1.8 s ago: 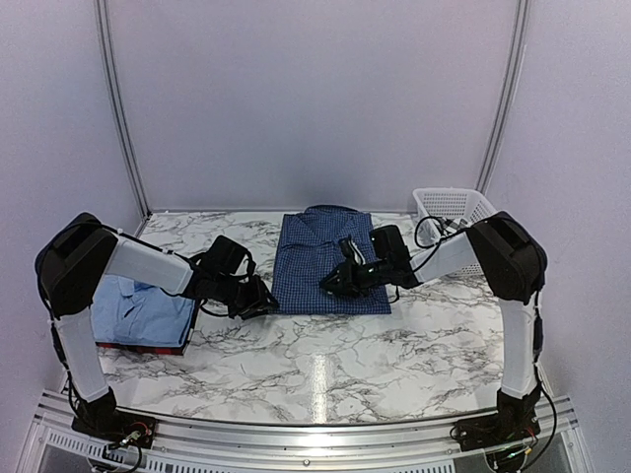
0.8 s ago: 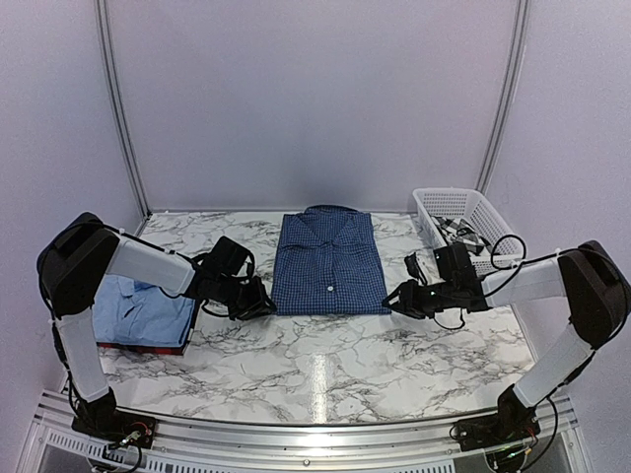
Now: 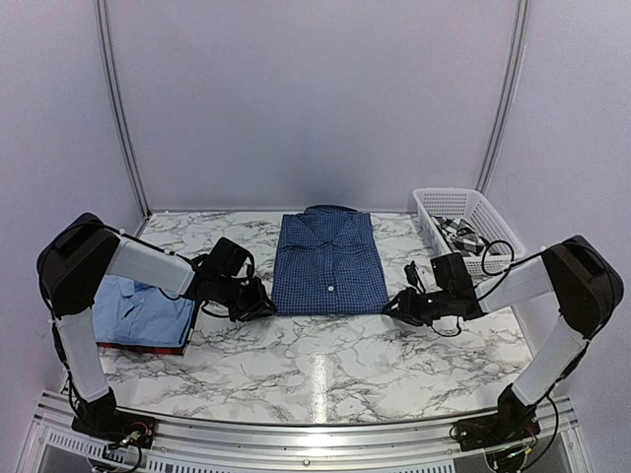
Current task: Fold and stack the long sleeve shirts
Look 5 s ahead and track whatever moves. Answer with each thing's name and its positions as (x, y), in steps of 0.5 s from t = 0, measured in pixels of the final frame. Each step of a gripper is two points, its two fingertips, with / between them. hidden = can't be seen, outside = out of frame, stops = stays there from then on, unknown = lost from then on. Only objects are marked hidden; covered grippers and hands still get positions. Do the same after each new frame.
dark blue checked shirt: (329, 264) (329, 264) (329, 264) (328, 273) (323, 291) (316, 313) (314, 318) stops
robot's left gripper: (271, 313)/(275, 310) (273, 314)/(273, 314) (273, 314)/(273, 314) (268, 320)/(268, 320) (254, 329)/(254, 329) (241, 372)/(241, 372) (242, 373)/(242, 373) (241, 373)/(241, 373) (241, 374)/(241, 374) (243, 369)/(243, 369) (246, 363)/(246, 363)
robot's right gripper: (383, 310)/(391, 314) (386, 307)/(394, 311) (384, 307)/(391, 310) (387, 314)/(387, 314) (389, 326)/(389, 326) (386, 366)/(396, 366) (294, 315)/(301, 315) (307, 316)/(312, 317) (310, 303)/(315, 306) (318, 292)/(327, 294) (355, 361)/(364, 360)

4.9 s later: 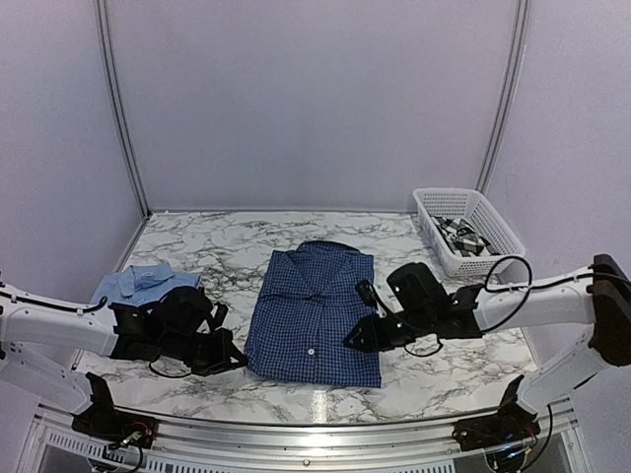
dark blue checked shirt: (314, 318) (314, 318) (314, 318) (314, 314) (313, 295) (316, 278) (312, 287) (306, 291) (305, 293) (312, 295) (318, 298)
robot's left gripper: (247, 363)/(247, 363) (245, 361)/(245, 361) (245, 361)/(245, 361) (245, 357)/(245, 357) (247, 290)/(247, 290) (269, 246)/(269, 246) (258, 265)/(258, 265) (251, 260)/(251, 260) (216, 281)/(231, 269) (241, 301)/(262, 288) (259, 307)/(271, 301)
robot's right gripper: (344, 342)/(354, 342) (377, 385)/(387, 384) (373, 389)/(382, 388) (377, 381)/(377, 381) (376, 293)/(376, 293) (365, 250)/(366, 250) (376, 267)/(376, 267) (363, 254)/(364, 254) (327, 274)/(331, 275) (350, 297)/(354, 298) (352, 282)/(360, 283)

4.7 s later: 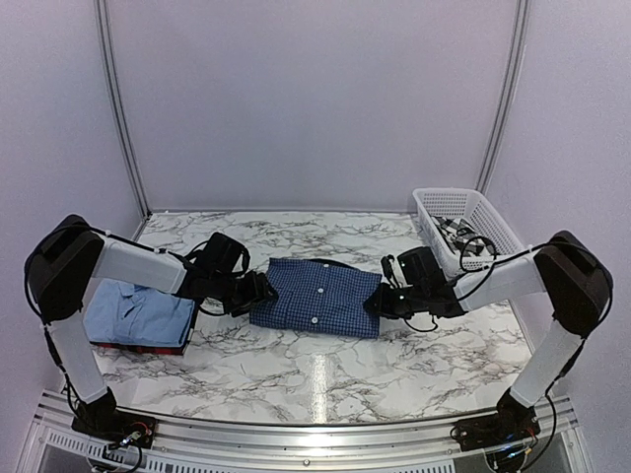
dark blue checked shirt: (318, 298) (318, 298) (318, 298) (318, 298) (318, 298) (318, 298) (318, 298) (315, 298) (299, 299) (273, 297) (268, 280)
robot's left gripper: (257, 306)/(276, 296) (257, 307)/(268, 302) (255, 307)/(268, 302) (255, 295)/(271, 290) (256, 294)/(273, 290) (260, 293)/(274, 290) (263, 294)/(274, 292) (270, 294)/(270, 294) (245, 298)/(245, 298) (228, 290)/(228, 290) (214, 265)/(214, 265)
robot's right gripper: (364, 304)/(368, 306) (329, 275)/(334, 276) (311, 285)/(314, 285) (335, 266)/(339, 267) (349, 272)/(353, 274) (342, 260)/(348, 261) (304, 301)/(311, 301) (309, 301)/(316, 300) (339, 292)/(348, 291) (329, 317)/(333, 317) (286, 312)/(289, 312)

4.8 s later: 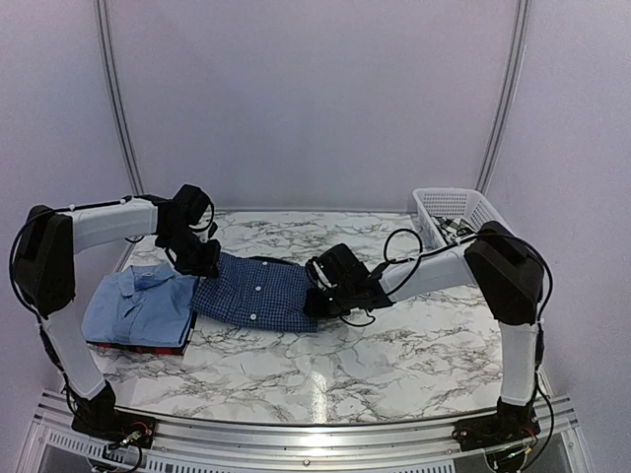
dark blue checked shirt: (258, 294) (283, 258) (328, 290) (329, 291) (339, 299) (339, 299) (331, 298) (316, 303) stops
robot's left gripper: (216, 275)/(216, 275) (245, 211)/(245, 211) (364, 275)/(364, 275) (370, 268)/(388, 258) (295, 244)/(322, 235) (268, 288)/(293, 282) (285, 299)/(296, 296) (267, 284)/(286, 279) (234, 287)/(254, 283) (252, 281)/(263, 279) (259, 279)/(259, 279)
robot's right gripper: (304, 312)/(307, 311) (267, 306)/(276, 306) (383, 263)/(397, 266) (402, 278)/(419, 280) (388, 284)/(406, 286) (387, 286)/(406, 288) (376, 291)/(385, 292) (357, 288)/(364, 287) (355, 276)/(369, 276) (346, 276)/(358, 275) (350, 277)/(358, 276)

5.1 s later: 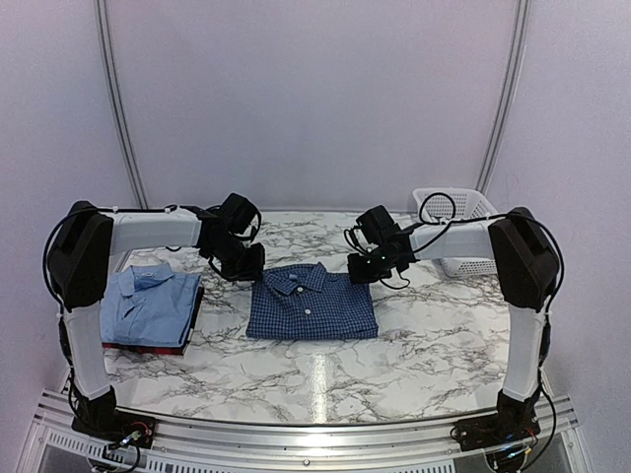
dark blue checked shirt: (312, 305) (314, 304) (315, 304) (315, 304) (317, 304) (344, 299) (357, 298) (365, 300) (376, 304) stops
robot's left gripper: (261, 277)/(261, 277) (266, 270)/(269, 269) (244, 276)/(256, 274) (261, 284)/(264, 283) (256, 303)/(258, 303) (251, 291)/(254, 290) (248, 290)/(254, 288) (252, 293)/(259, 290) (232, 290)/(246, 287) (204, 292)/(221, 293) (197, 293)/(212, 297)
robot's right gripper: (353, 277)/(353, 277) (365, 267)/(365, 267) (367, 281)/(379, 281) (303, 263)/(312, 263) (293, 287)/(300, 289) (324, 280)/(331, 282) (334, 266)/(345, 269) (335, 305)/(345, 307) (368, 315)/(381, 318) (362, 265)/(388, 268) (368, 278)/(395, 281)

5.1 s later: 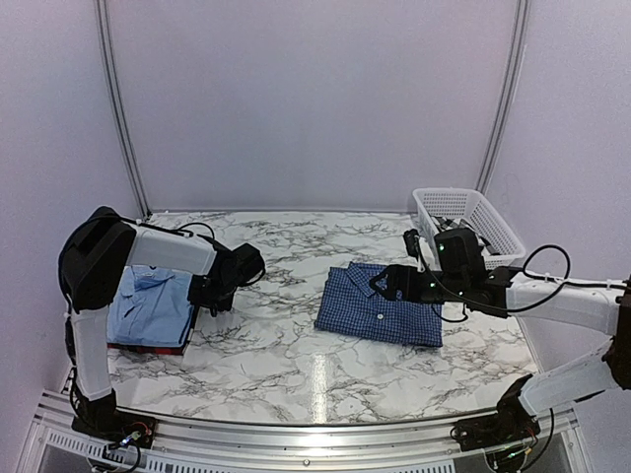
light blue folded shirt: (144, 306) (153, 301) (176, 295) (208, 292) (231, 294) (236, 297) (245, 286) (248, 281) stops
red and black plaid folded shirt: (145, 316) (155, 311) (177, 305) (209, 302) (232, 304) (236, 306) (245, 296) (249, 291) stops
robot's left gripper: (197, 298)/(208, 300) (200, 293)/(200, 293) (231, 279)/(231, 279) (264, 283)/(264, 283) (290, 290)/(290, 290) (296, 293)/(296, 293) (303, 275)/(303, 275) (305, 267)/(316, 269) (314, 248)/(338, 250) (322, 283)/(340, 284) (320, 298)/(336, 299)
robot's right gripper: (370, 283)/(398, 286) (372, 281)/(399, 285) (379, 284)/(406, 287) (385, 286)/(412, 288) (389, 284)/(416, 287) (392, 284)/(420, 287) (392, 286)/(420, 289) (394, 289)/(423, 292) (410, 284)/(441, 290) (426, 298)/(454, 308) (426, 306)/(446, 315)

